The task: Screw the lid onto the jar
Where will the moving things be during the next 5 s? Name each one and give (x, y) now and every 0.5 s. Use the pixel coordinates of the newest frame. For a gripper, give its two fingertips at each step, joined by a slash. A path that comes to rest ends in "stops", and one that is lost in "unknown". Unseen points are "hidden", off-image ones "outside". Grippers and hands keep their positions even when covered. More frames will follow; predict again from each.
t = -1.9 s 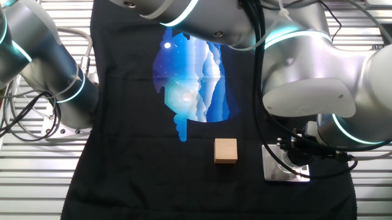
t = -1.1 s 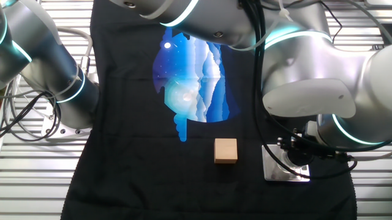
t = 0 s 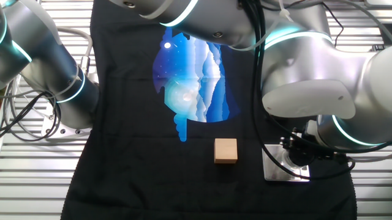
gripper: (291, 146)/(314, 152) (291, 146)/(314, 153) (291, 145)/(314, 154) (291, 144)/(314, 155) (292, 142)/(313, 156) (293, 142)/(313, 158) (294, 141)/(312, 158) (294, 140)/(312, 159) (294, 141)/(312, 159) (293, 140)/(313, 159) (291, 139)/(316, 160)

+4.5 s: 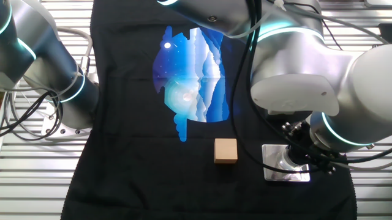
gripper: (293, 140)/(313, 159) (291, 139)/(316, 160) (290, 138)/(316, 160) (291, 139)/(316, 160) (291, 139)/(316, 160) (289, 136)/(320, 161) (287, 139)/(322, 158) (285, 143)/(323, 153) (285, 145)/(323, 150) stops

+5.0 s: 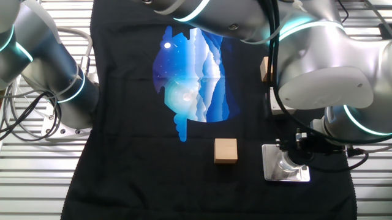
gripper: (285, 146)/(323, 149) (285, 146)/(323, 149) (288, 147)/(318, 150) (288, 147)/(318, 150) (290, 147)/(314, 150) (291, 146)/(315, 151) (291, 146)/(314, 152) (291, 145)/(314, 152) (291, 144)/(314, 154) stops

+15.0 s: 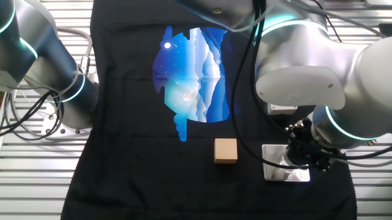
gripper: (294, 141)/(310, 159) (293, 140)/(311, 160) (290, 135)/(318, 164) (291, 134)/(319, 163) (291, 133)/(319, 162) (292, 131)/(319, 161) (292, 129)/(319, 159) (292, 124)/(318, 156) (290, 118)/(315, 151) (287, 113)/(311, 145) (286, 109)/(307, 143)

